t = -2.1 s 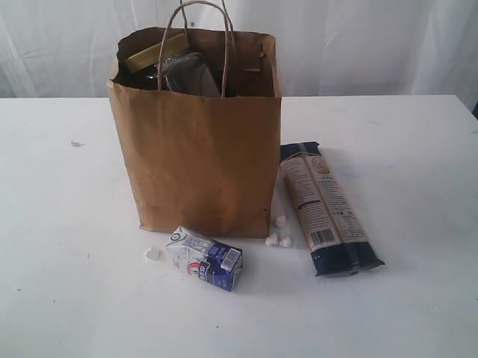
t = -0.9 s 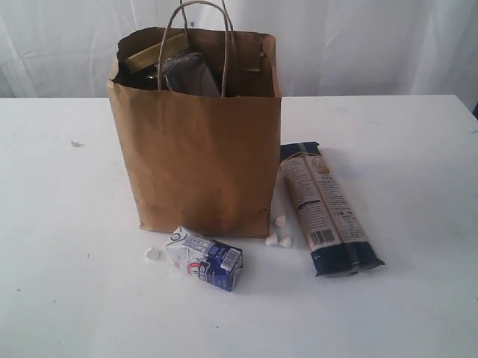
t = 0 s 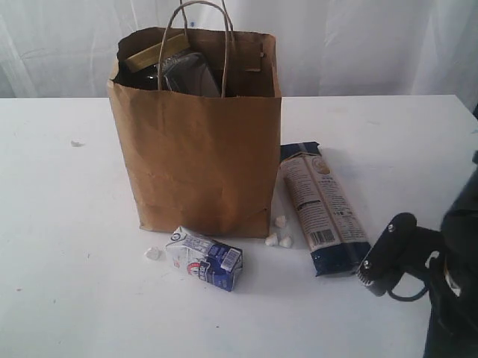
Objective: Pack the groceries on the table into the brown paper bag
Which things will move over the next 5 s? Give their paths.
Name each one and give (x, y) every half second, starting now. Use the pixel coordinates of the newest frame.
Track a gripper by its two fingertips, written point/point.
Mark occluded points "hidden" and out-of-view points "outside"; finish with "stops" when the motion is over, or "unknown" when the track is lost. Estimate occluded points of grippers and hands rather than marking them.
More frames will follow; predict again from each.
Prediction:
blue and white milk carton: (205, 259) (205, 259) (205, 259) (205, 259) (205, 259) (205, 259) (207, 262) (217, 280) (213, 323) (192, 318) (170, 331)
robot's right gripper: (468, 340)/(468, 340) (319, 265)/(319, 265) (187, 258)/(207, 238) (185, 267)/(214, 233) (186, 276)/(212, 244) (188, 271)/(210, 241) (193, 274)/(213, 246) (204, 297)/(222, 271) (194, 338)/(212, 307) (173, 327)/(192, 298) (139, 298)/(157, 279)

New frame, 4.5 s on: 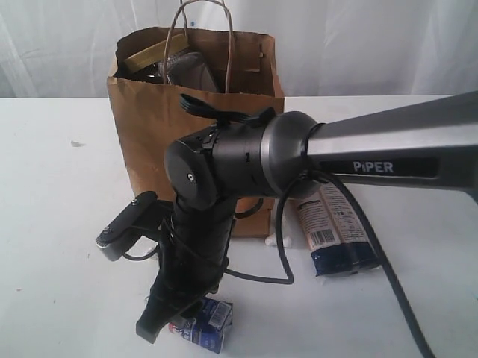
blue and white milk carton: (192, 318) (170, 331) (174, 338) (183, 343) (194, 334) (167, 295) (176, 162) hidden hidden hidden (238, 36)
robot's right gripper: (173, 327)/(192, 298) (139, 298)/(157, 279) (134, 244)/(134, 244) (147, 351)/(187, 305) outside/(200, 329) (134, 314)/(168, 281) (153, 126)/(195, 88) outside outside outside outside/(257, 3)

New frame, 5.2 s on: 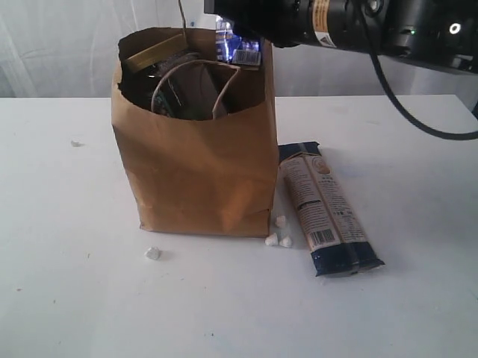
blue and white milk carton: (238, 36) (241, 25) (243, 15) (246, 2) (241, 8) (238, 24) (240, 49) (242, 75) hidden hidden hidden
robot's right gripper: (217, 1)/(255, 6) (223, 9)/(261, 2) outside outside outside outside outside/(263, 4) (216, 26)/(265, 26) (222, 39)/(274, 37) (320, 5)/outside (398, 152)/(401, 150)

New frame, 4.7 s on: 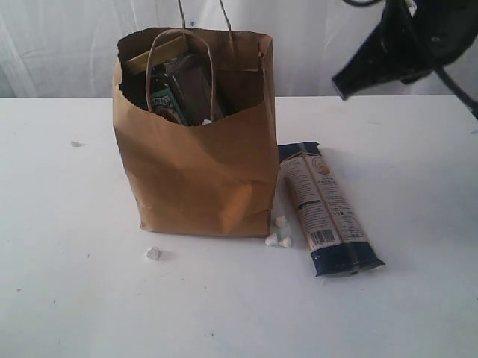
robot's right gripper: (391, 69)/(410, 57) (389, 205)/(390, 205) (290, 280)/(290, 280) (124, 298)/(131, 292) (126, 255)/(156, 246) (128, 257)/(157, 246) (134, 255)/(157, 246) (146, 266)/(160, 260) (136, 305)/(147, 294) outside (41, 231)/(61, 213)

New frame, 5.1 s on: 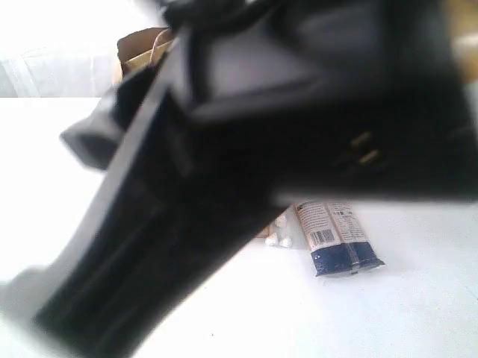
robot's right gripper: (82, 131)/(102, 116) outside outside (251, 101)/(258, 99) (226, 85)/(232, 83) (213, 85)/(241, 75) (281, 12)/(292, 7) (383, 150)/(383, 150) (330, 223)/(330, 223) (289, 245)/(303, 221) (281, 240)/(296, 213)

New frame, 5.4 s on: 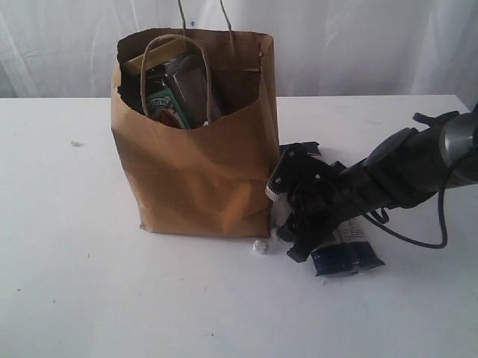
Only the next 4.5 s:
small white candy: (277, 234) (276, 232) (276, 230) (276, 230) hidden hidden hidden (285, 245) (289, 248) hidden
small white candy: (281, 222) (281, 222) (281, 222) (281, 222) (280, 219) (279, 216) (278, 213) stops
robot's right gripper: (281, 239)/(295, 212) (279, 231)/(280, 230) (291, 227)/(293, 224) (270, 253)/(284, 224) (265, 239)/(279, 215) (271, 232)/(276, 225) (279, 214)/(281, 212) (283, 240)/(285, 239) (284, 213)/(286, 211) outside

